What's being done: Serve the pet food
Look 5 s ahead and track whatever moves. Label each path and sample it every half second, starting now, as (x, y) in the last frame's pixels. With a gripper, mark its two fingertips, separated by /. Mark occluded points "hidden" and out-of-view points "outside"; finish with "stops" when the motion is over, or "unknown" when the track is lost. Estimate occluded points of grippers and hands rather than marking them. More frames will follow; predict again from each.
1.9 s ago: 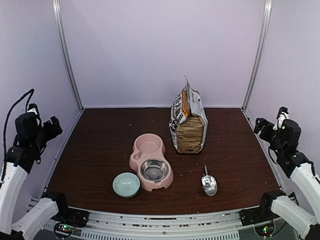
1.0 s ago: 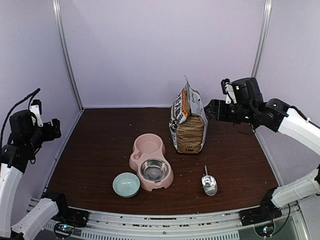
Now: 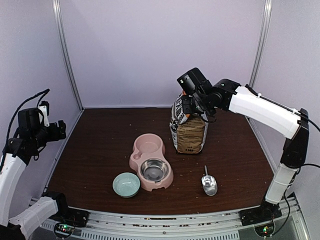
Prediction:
brown and white pet food bag: (189, 122) (192, 128) (192, 134) (190, 138) stops
metal scoop: (209, 184) (209, 184) (209, 186) (210, 191) (213, 193) (210, 193) stops
robot's left gripper: (46, 128)/(65, 126) (44, 128)/(63, 124) (44, 128)/(62, 126) (47, 127)/(65, 125) (116, 93)/(137, 96) (156, 97)/(176, 96) (152, 106)/(172, 102) (151, 105)/(171, 101) (151, 105)/(171, 101) (151, 105)/(172, 101) (173, 100)/(193, 97)
robot's right gripper: (192, 104)/(193, 104) (200, 109)/(201, 109) (201, 118)/(201, 118) (192, 121)/(193, 121) (194, 124)/(195, 124) (204, 95)/(214, 96) (191, 94)/(198, 95) (186, 95)/(191, 95) (189, 97)/(192, 97) (189, 99)/(189, 99) (193, 100)/(193, 100)

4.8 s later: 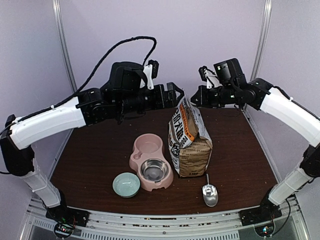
robot's left gripper: (163, 98)/(183, 94) (174, 104)/(190, 101) (168, 102)/(184, 98) (168, 102)/(184, 98) (168, 102)/(184, 98) (168, 102)/(184, 98) (168, 102)/(184, 99) (168, 103)/(184, 100) (172, 103)/(185, 98) (181, 103)/(193, 99) (182, 105)/(192, 101)
robot's right gripper: (192, 100)/(192, 100) (193, 103)/(196, 103) (190, 100)/(194, 100) (189, 92)/(194, 93) (189, 96)/(192, 96) (188, 98)/(191, 98) (187, 99)/(190, 99) (186, 101)/(186, 101) (192, 99)/(192, 99) stops

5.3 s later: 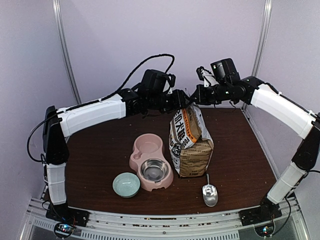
robot's left gripper: (182, 106)/(191, 102) (188, 105)/(193, 103) (191, 103)/(192, 103) (190, 104)/(191, 104) (186, 103)/(186, 103) (178, 100)/(178, 100) (176, 103)/(191, 101) (178, 108)/(195, 105) (182, 111)/(190, 110) (184, 109)/(185, 109) (181, 108)/(182, 108)
robot's right gripper: (192, 99)/(192, 99) (192, 99)/(192, 99) (193, 100)/(193, 100) (195, 100)/(195, 100) (198, 103)/(198, 103) (206, 98)/(206, 98) (205, 93)/(219, 92) (198, 107)/(212, 108) (197, 110)/(203, 110) (205, 108)/(205, 108) (211, 108)/(211, 108)

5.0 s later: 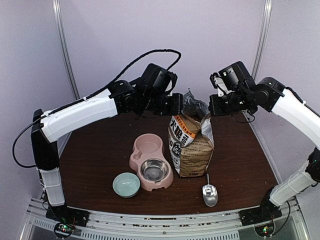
metal scoop: (210, 194) (210, 194) (210, 194) (210, 194) (210, 194) (214, 192) (220, 176) (218, 153) (210, 150) (201, 160) (199, 161)
robot's left gripper: (181, 108)/(182, 108) (157, 106)/(174, 106) (122, 133)/(141, 130) (100, 137)/(118, 131) (106, 142)/(126, 139) (113, 143)/(134, 141) (120, 131)/(141, 128) (138, 108)/(159, 104) (165, 119)/(183, 118) (174, 141)/(184, 139) (180, 145)/(186, 143)
robot's right gripper: (211, 108)/(211, 108) (220, 105)/(235, 105) (219, 164)/(232, 164) (214, 181)/(223, 181) (210, 189)/(217, 190) (215, 193)/(215, 193) (227, 170)/(227, 170) (232, 131)/(232, 131) (205, 144)/(205, 144) (198, 150)/(198, 149) (194, 151)/(194, 151)

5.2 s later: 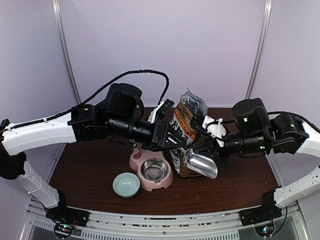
metal scoop: (198, 161) (197, 160) (197, 160) (184, 143) (175, 127) (170, 113) (185, 111) (185, 109) (185, 111) (185, 113) (189, 112)
robot's left gripper: (181, 146)/(186, 144) (182, 147)/(184, 146) (182, 149)/(184, 149) (172, 136)/(173, 135) (159, 120)/(160, 119) (153, 109)/(154, 110) (168, 108)/(170, 110) (169, 107)/(170, 109) (171, 112)/(172, 114) (164, 103)/(176, 117) (162, 108)/(169, 103)
robot's right gripper: (194, 150)/(194, 150) (194, 149)/(194, 148) (194, 151)/(196, 147) (192, 145)/(206, 126) (197, 118)/(216, 112) (204, 107)/(219, 113) (205, 100)/(218, 107) (206, 102)/(208, 107) (200, 112)/(201, 113) (202, 111)/(202, 111) (206, 110)/(206, 110)

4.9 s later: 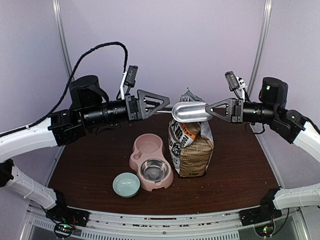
brown and white pet food bag: (191, 136) (191, 136) (191, 136) (191, 136) (191, 136) (191, 136) (191, 136) (193, 136) (217, 135) (208, 141) (194, 149)
metal scoop: (189, 112) (190, 115) (189, 116) (189, 118) (187, 120) (173, 115) (151, 106) (148, 104) (147, 104) (151, 113) (156, 123)
robot's left gripper: (160, 106)/(169, 102) (170, 119)/(173, 116) (170, 120)/(172, 119) (171, 121)/(173, 120) (171, 120)/(172, 119) (150, 110)/(151, 109) (134, 108)/(135, 106) (132, 108)/(134, 107) (133, 109)/(134, 107) (133, 115)/(135, 114) (142, 124)/(144, 123)
robot's right gripper: (206, 109)/(206, 109) (206, 112)/(207, 112) (206, 113)/(206, 113) (205, 116)/(205, 116) (205, 117)/(205, 117) (208, 97)/(220, 96) (197, 103)/(208, 101) (208, 105)/(208, 105) (229, 104)/(229, 104) (197, 119)/(197, 119) (183, 125)/(183, 125)

